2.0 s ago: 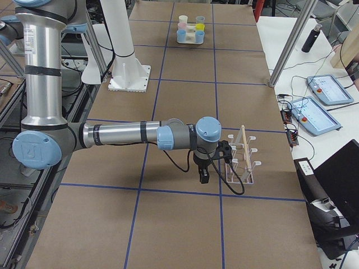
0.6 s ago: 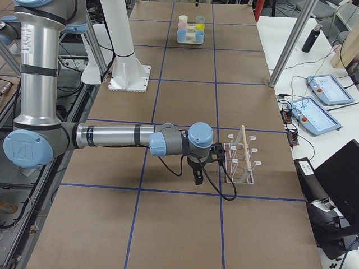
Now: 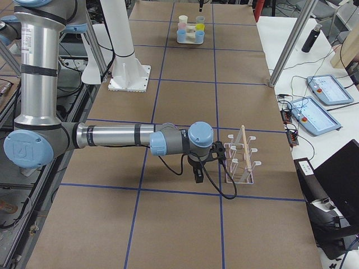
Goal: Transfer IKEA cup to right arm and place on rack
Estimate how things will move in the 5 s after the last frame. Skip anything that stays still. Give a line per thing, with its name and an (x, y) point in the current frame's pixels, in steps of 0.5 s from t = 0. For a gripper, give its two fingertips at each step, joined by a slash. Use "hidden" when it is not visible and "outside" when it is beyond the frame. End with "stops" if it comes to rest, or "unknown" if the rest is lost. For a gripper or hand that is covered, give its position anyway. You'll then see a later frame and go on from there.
grey cup: (200, 21) (200, 21) (200, 21) (199, 22) (206, 11) (212, 9) (216, 15) (220, 20) (224, 25) (226, 24) (220, 26)
robot's left gripper: (200, 8)/(200, 12) (200, 13)/(200, 17) (199, 17)/(198, 20) (198, 21)/(198, 21) (205, 10)/(205, 10) (211, 3)/(211, 3) (213, 10)/(213, 10) (216, 19)/(216, 19) (219, 25)/(219, 25) (222, 26)/(222, 26) (217, 31)/(217, 30)
robot's right gripper: (194, 160)/(197, 178) (194, 159)/(197, 178) (194, 159)/(197, 177) (194, 158)/(197, 177) (198, 153)/(201, 171) (205, 136)/(209, 153) (211, 113)/(212, 129) (214, 90)/(213, 105) (214, 69)/(210, 84) (214, 53)/(207, 67) (215, 38)/(205, 49)

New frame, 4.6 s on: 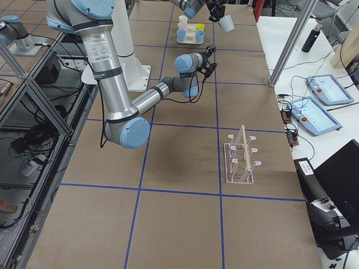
grey cup: (227, 24) (218, 27) (210, 31) (204, 33) (201, 34) (201, 39) (201, 44) (208, 61) (217, 88) (220, 103) (223, 118)
robot's left gripper: (222, 26)/(222, 26) (215, 31)/(215, 31) (204, 35)/(204, 35) (199, 36)/(199, 36) (196, 37)/(196, 36) (192, 39)/(200, 32) (206, 32)/(215, 21) (215, 34)/(221, 26) (219, 31)/(225, 24) (221, 28)/(227, 20) (222, 28)/(228, 20)
robot's right gripper: (215, 50)/(206, 62) (214, 37)/(204, 48) (211, 33)/(201, 44) (209, 33)/(200, 44) (209, 33)/(201, 43) (209, 34)/(203, 42) (207, 38)/(202, 48) (213, 58)/(212, 69) (220, 84)/(222, 94) (218, 103)/(220, 112) (224, 112)/(226, 122)

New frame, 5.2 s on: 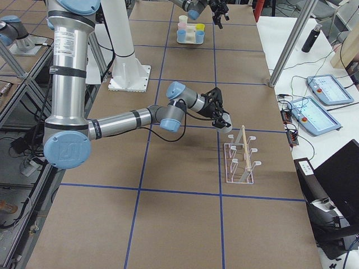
grey cup: (224, 123) (230, 127) (229, 134) (228, 140) stops
robot's left gripper: (222, 29)/(228, 21) (222, 30)/(227, 22) (222, 30)/(228, 23) (222, 30)/(227, 24) (224, 29)/(226, 27) (224, 18)/(222, 21) (208, 17)/(206, 21) (200, 19)/(199, 23) (198, 23)/(197, 26) (197, 27)/(197, 28) (200, 20)/(200, 21)
robot's right gripper: (228, 116)/(230, 125) (235, 122)/(236, 132) (235, 128)/(236, 138) (233, 133)/(234, 144) (227, 126)/(229, 141) (222, 118)/(224, 133) (218, 113)/(221, 128) (217, 107)/(221, 122) (217, 106)/(221, 121) (217, 106)/(221, 121) (220, 100)/(222, 115)

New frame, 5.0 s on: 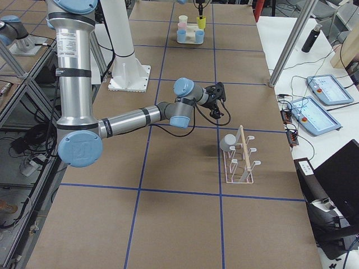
yellow cup: (201, 22) (204, 25) (206, 28) (207, 30) (202, 29) (198, 28) (195, 27) (195, 29) (198, 32) (208, 42) (218, 54)
robot's left gripper: (201, 20)/(201, 20) (208, 15)/(208, 15) (210, 22)/(211, 22) (202, 32)/(203, 32) (193, 33)/(194, 33) (192, 32)/(192, 32) (192, 34)/(193, 34) (193, 35)/(193, 35) (195, 37)/(195, 36) (195, 38)/(197, 35) (199, 40)/(207, 27)
robot's right gripper: (220, 99)/(222, 114) (220, 77)/(220, 93) (220, 59)/(216, 75) (219, 44)/(213, 59) (217, 34)/(208, 48) (212, 32)/(203, 45) (209, 31)/(200, 44) (209, 30)/(199, 43) (208, 30)/(199, 43) (207, 31)/(201, 40) (214, 34)/(209, 45)

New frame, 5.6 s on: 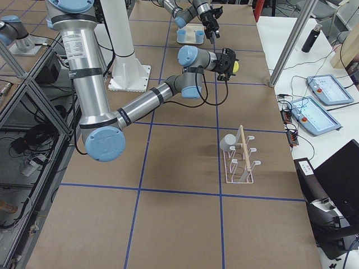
yellow cup: (231, 67) (234, 107) (235, 137) (234, 143) (233, 147) (232, 149) (231, 150) (230, 152) stops
robot's left gripper: (213, 43)/(218, 38) (220, 38)/(222, 40) (222, 23)/(222, 27) (221, 18)/(221, 23) (220, 18)/(221, 23) (220, 18)/(221, 23) (220, 18)/(221, 23) (220, 16)/(219, 22) (212, 17)/(211, 23) (204, 23)/(204, 28) (200, 29)/(199, 33)
robot's right gripper: (237, 60)/(234, 73) (241, 102)/(240, 115) (241, 133)/(240, 146) (241, 139)/(239, 151) (238, 142)/(236, 154) (236, 142)/(235, 153) (236, 144)/(235, 156) (237, 139)/(236, 155) (231, 124)/(231, 140) (222, 113)/(223, 129) (218, 111)/(219, 127)

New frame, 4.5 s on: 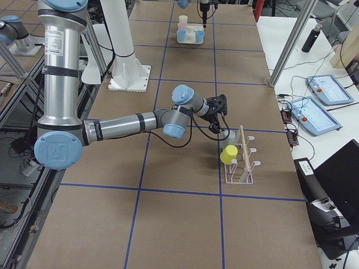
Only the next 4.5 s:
light blue cup: (200, 36) (199, 35) (199, 34) (201, 31) (207, 28) (213, 25) (211, 24) (209, 24) (206, 24) (197, 25)
robot's left gripper: (204, 22)/(204, 27) (200, 28)/(200, 33) (198, 32)/(197, 35) (203, 23)/(203, 24) (210, 22)/(210, 22) (211, 26)/(211, 26) (210, 26)/(210, 26) (206, 29)/(206, 28) (202, 29)/(202, 28) (193, 31)/(193, 31)
robot's right gripper: (222, 113)/(223, 130) (218, 111)/(220, 127) (217, 110)/(218, 126) (217, 94)/(216, 111) (214, 66)/(210, 82) (211, 48)/(204, 63) (210, 40)/(202, 55) (210, 34)/(201, 46) (207, 29)/(197, 41) (203, 27)/(194, 39)

